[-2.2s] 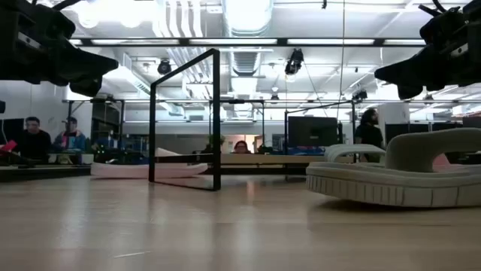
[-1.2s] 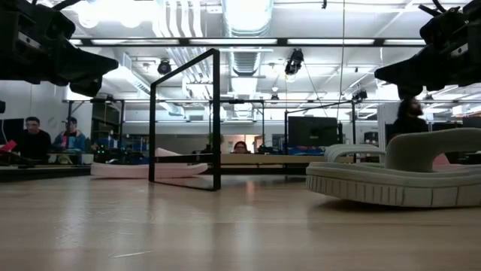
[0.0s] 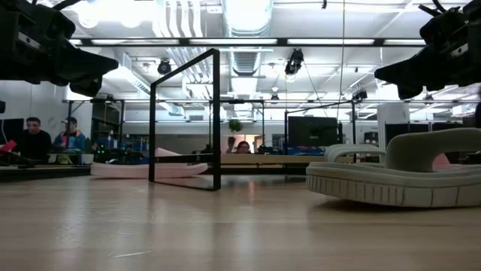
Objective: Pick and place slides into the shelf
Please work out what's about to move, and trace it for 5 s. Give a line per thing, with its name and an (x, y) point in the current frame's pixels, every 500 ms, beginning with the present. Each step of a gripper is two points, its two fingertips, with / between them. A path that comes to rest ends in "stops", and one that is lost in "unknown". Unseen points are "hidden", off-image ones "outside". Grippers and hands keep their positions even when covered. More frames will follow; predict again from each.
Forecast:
robot's left gripper: (114, 69)/(114, 69) (114, 69)/(114, 69) (114, 69)/(114, 69) (114, 69)/(114, 69) (114, 69)/(114, 69) (124, 59)/(123, 59) (133, 47)/(132, 43) (135, 73)/(137, 73) (136, 67)/(138, 66) (136, 67)/(138, 66) (136, 71)/(138, 70)
robot's right gripper: (375, 75)/(375, 75) (375, 75)/(375, 75) (375, 75)/(375, 75) (375, 75)/(375, 75) (374, 71)/(374, 71) (365, 38)/(364, 40) (343, 36)/(340, 41) (336, 46)/(336, 49) (362, 74)/(361, 74) (407, 104)/(403, 102) (425, 128)/(415, 121)

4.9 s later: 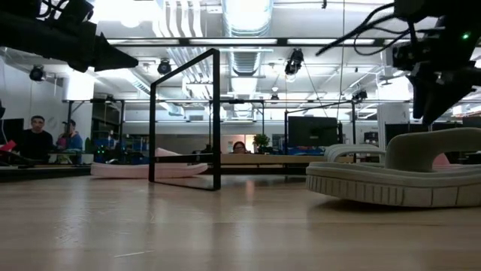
pink slide sandal: (445, 169) (445, 169) (445, 169) (445, 170) (445, 171) (444, 163) (434, 140) (416, 111) (381, 85) (343, 82) (319, 93)
robot's right gripper: (424, 124)/(415, 118) (427, 134)/(415, 126) (425, 145)/(413, 134) (425, 154)/(415, 142) (427, 160)/(420, 152) (422, 152)/(422, 152) (416, 129)/(416, 128) (397, 101)/(397, 101) (356, 73)/(356, 73) (328, 73)/(328, 73) (306, 82)/(306, 82)

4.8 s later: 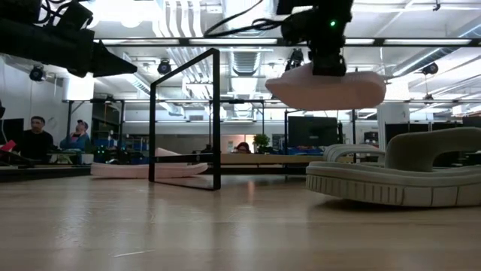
pink slide sandal: (326, 88) (307, 102) (307, 117) (309, 125) (310, 131) (312, 138) (311, 141) (312, 144) stops
robot's right gripper: (315, 77)/(315, 77) (299, 89)/(299, 89) (299, 104)/(299, 104) (299, 116)/(299, 116) (301, 117)/(301, 117) (301, 125)/(301, 125) (301, 128)/(301, 128) (303, 134)/(303, 134) (303, 141)/(301, 138) (309, 137)/(305, 130) (306, 119)/(302, 111)

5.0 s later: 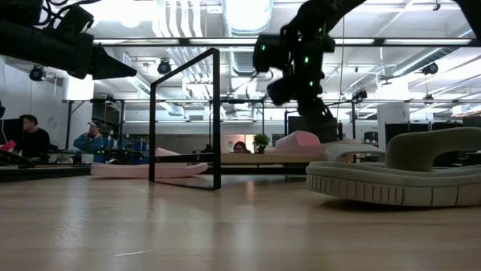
pink slide sandal: (150, 166) (150, 166) (150, 166) (150, 166) (150, 166) (150, 166) (151, 166) (154, 157) (162, 120) (175, 87) (197, 80)
robot's left gripper: (134, 78)/(135, 78) (136, 63)/(138, 61) (137, 71)/(141, 66) (147, 93)/(152, 88) (147, 129)/(153, 125) (152, 150)/(164, 140) (162, 163)/(174, 153) (173, 152)/(174, 152) (178, 100)/(178, 100) (185, 65)/(185, 65) (206, 64)/(206, 64)
robot's right gripper: (306, 119)/(302, 111) (307, 67)/(310, 62) (306, 57)/(310, 55) (302, 66)/(306, 63) (305, 73)/(308, 70) (306, 74)/(309, 72) (306, 75)/(309, 72) (306, 75)/(309, 72) (299, 66)/(301, 63) (278, 51)/(277, 40) (272, 34)/(269, 17)

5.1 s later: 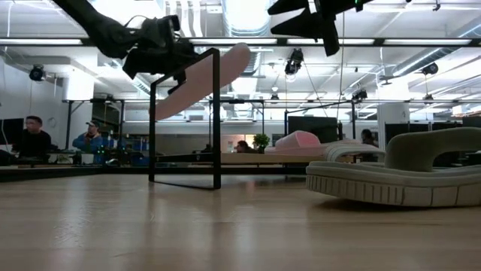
pink slide sandal: (201, 80) (214, 72) (219, 69) (219, 65) (217, 58) (226, 38) (246, 33) (253, 31) (253, 32) (256, 35) (248, 46)
robot's left gripper: (211, 62)/(211, 62) (222, 50)/(222, 50) (226, 51)/(226, 51) (225, 47)/(225, 47) (226, 43)/(226, 43) (227, 23)/(218, 14) outside (198, 16)/(196, 20) (208, 36)/(207, 44) (220, 50)/(219, 58) (226, 62)/(226, 65)
robot's right gripper: (271, 32)/(269, 15) (273, 38)/(269, 21) (266, 42)/(259, 27) (255, 50)/(248, 37) (252, 45)/(251, 44) (261, 32)/(260, 31) (280, 27)/(280, 27) (285, 14)/(285, 14) (286, 20)/(286, 19) (287, 22)/(287, 22) (287, 23)/(287, 23)

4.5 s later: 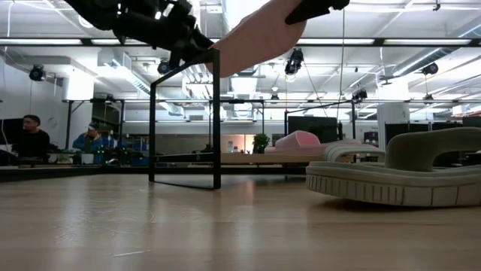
pink slide sandal: (256, 35) (248, 46) (240, 57) (232, 68) (238, 63) (243, 58) (248, 54) (250, 52) (252, 48) (251, 33) (249, 28)
robot's left gripper: (220, 50)/(219, 58) (226, 62)/(226, 65) (209, 67)/(209, 69) (203, 74)/(204, 77) (208, 73)/(209, 75) (212, 69)/(212, 72) (216, 62)/(216, 65) (218, 61)/(218, 63) (209, 30)/(214, 41) (194, 6)/(195, 12) (207, 16)/(205, 22)
robot's right gripper: (287, 22)/(287, 22) (287, 23)/(287, 23) (291, 26)/(292, 23) (280, 22)/(282, 17) (278, 52)/(276, 43) (280, 53)/(279, 38) (277, 55)/(276, 42) (275, 48)/(275, 47) (277, 49)/(278, 47) (280, 38)/(280, 36) (279, 38)/(279, 36)

